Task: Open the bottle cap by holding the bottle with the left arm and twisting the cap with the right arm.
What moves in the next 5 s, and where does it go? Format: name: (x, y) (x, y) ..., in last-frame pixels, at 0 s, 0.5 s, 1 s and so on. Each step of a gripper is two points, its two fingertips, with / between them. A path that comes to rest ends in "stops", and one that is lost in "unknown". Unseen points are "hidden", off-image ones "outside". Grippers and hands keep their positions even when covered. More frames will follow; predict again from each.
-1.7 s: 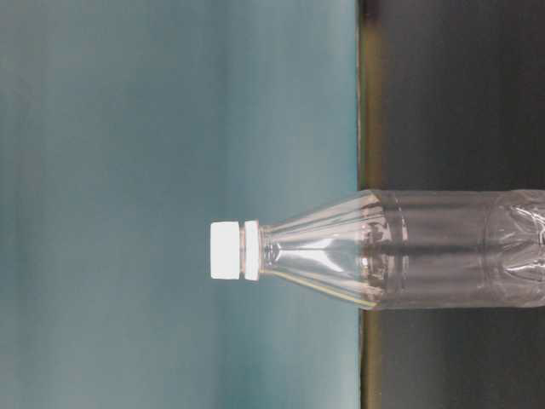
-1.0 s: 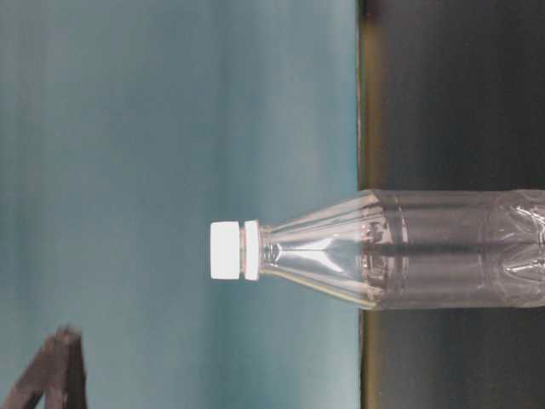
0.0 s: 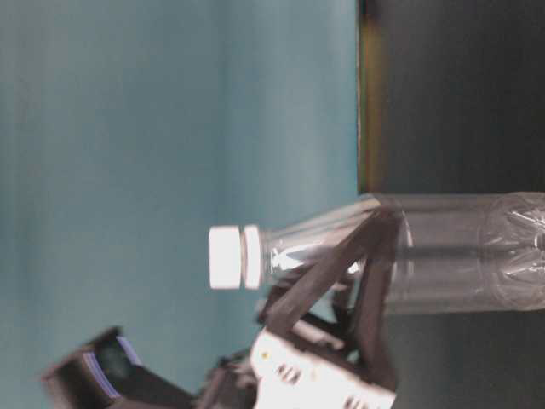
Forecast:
white bottle cap: (225, 257) (224, 258) (223, 259) (222, 257) (223, 253) (223, 251) (223, 248) (223, 245) (222, 248) (223, 253) (223, 258)
left gripper: outside outside outside outside (121, 182)/(173, 119) (167, 227)/(206, 160) (216, 268)/(238, 208) (219, 248)/(226, 231) (222, 234)/(217, 250) (227, 232)/(216, 262) (242, 219)/(215, 269)
right gripper: (390, 207)/(351, 234) (451, 206)/(403, 235) (513, 205)/(456, 236) (525, 206)/(467, 233) (528, 203)/(470, 231) (530, 202)/(471, 230) (531, 202)/(472, 230) (535, 203)/(475, 232) (538, 206)/(478, 235) (539, 211)/(481, 239) (539, 214)/(481, 241)

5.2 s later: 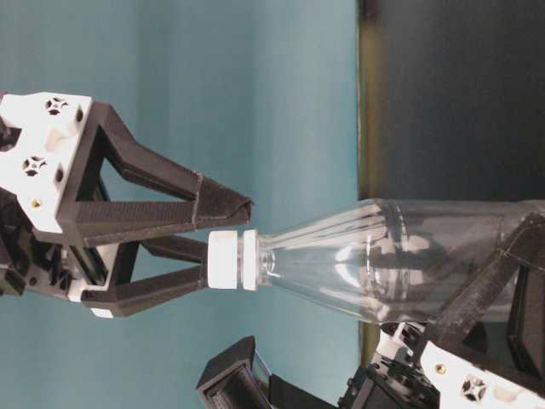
clear plastic bottle: (409, 261) (408, 264) (408, 268) (408, 268) (408, 268) (408, 268) (408, 268) (408, 267) (408, 266) (408, 275) (408, 289)
white bottle cap: (222, 259) (222, 265) (222, 271) (222, 273) (222, 273) (221, 272) (221, 269) (221, 266) (221, 263) (221, 279) (221, 296)
left gripper: (251, 210)/(215, 271) (217, 253)/(210, 254) (183, 296)/(205, 237) (209, 302)/(230, 236) (218, 285)/(232, 249) (221, 264)/(218, 263) (227, 250)/(216, 273) (232, 236)/(214, 282) (234, 231)/(214, 280) (249, 190)/(218, 282) (190, 189)/(183, 238)
right gripper: (539, 214)/(481, 242) (538, 216)/(481, 245) (537, 218)/(480, 247) (537, 219)/(480, 248) (537, 219)/(480, 248) (537, 219)/(480, 248) (538, 219)/(481, 248) (538, 220)/(481, 248) (538, 220)/(481, 248) (539, 227)/(481, 254) (541, 239)/(481, 267)

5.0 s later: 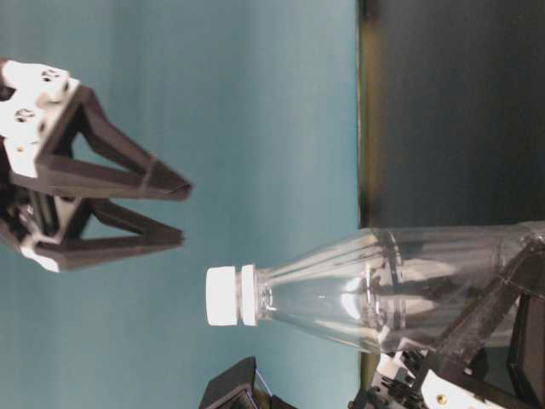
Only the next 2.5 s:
clear plastic bottle: (408, 289) (408, 301) stops
white bottle cap: (221, 296) (221, 309) (221, 311) (222, 315) (223, 311) (223, 302)
left gripper: (190, 189)/(183, 238) (151, 164)/(149, 189) (96, 91)/(89, 89) outside outside outside
right gripper: (541, 239)/(481, 267) (542, 253)/(483, 279) (543, 255)/(484, 281) (543, 261)/(486, 283) stops

